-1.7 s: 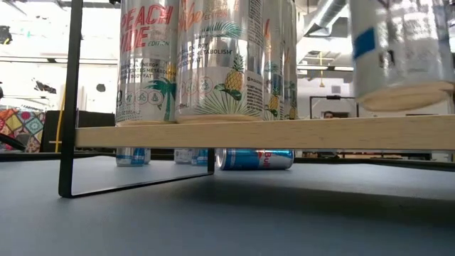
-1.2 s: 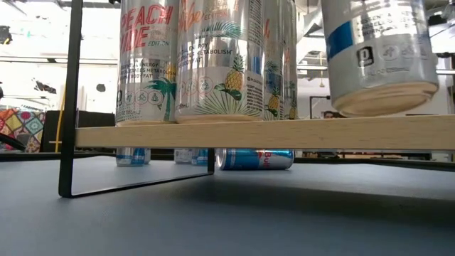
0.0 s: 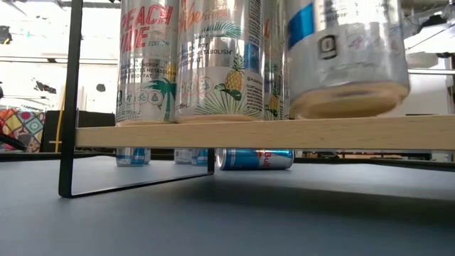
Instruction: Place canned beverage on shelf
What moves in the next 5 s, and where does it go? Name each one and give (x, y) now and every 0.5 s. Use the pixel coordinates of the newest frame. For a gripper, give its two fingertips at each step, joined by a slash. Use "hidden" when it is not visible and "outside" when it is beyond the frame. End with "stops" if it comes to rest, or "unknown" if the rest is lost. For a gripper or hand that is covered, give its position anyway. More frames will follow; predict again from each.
silver Celsius can with blue patch: (346, 53) (357, 54) stops

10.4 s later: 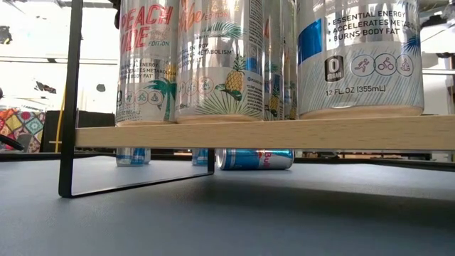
left gripper: outside outside outside outside outside outside (139, 75)/(171, 71) (134, 98)/(166, 95) (131, 104)/(163, 101) (129, 113)/(160, 110) (130, 119)/(154, 116)

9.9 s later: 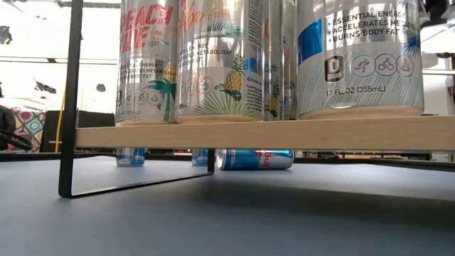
right gripper: outside (348, 25)/(395, 21) (344, 31)/(395, 28) (338, 37)/(394, 33) (334, 38)/(392, 35) (331, 39)/(391, 36) (329, 40)/(391, 36) (326, 41)/(391, 38) (324, 41)/(391, 38) (321, 44)/(395, 41) (320, 49)/(399, 45)

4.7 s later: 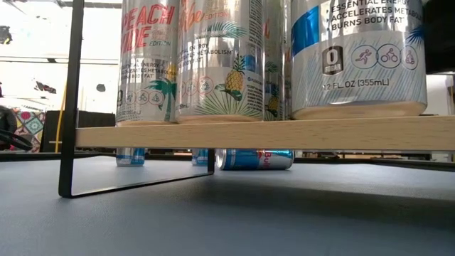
right gripper: (320, 46)/(398, 43) (320, 51)/(400, 47) (320, 51)/(401, 47) (320, 44)/(399, 40) (320, 34)/(393, 31) outside outside outside outside outside outside

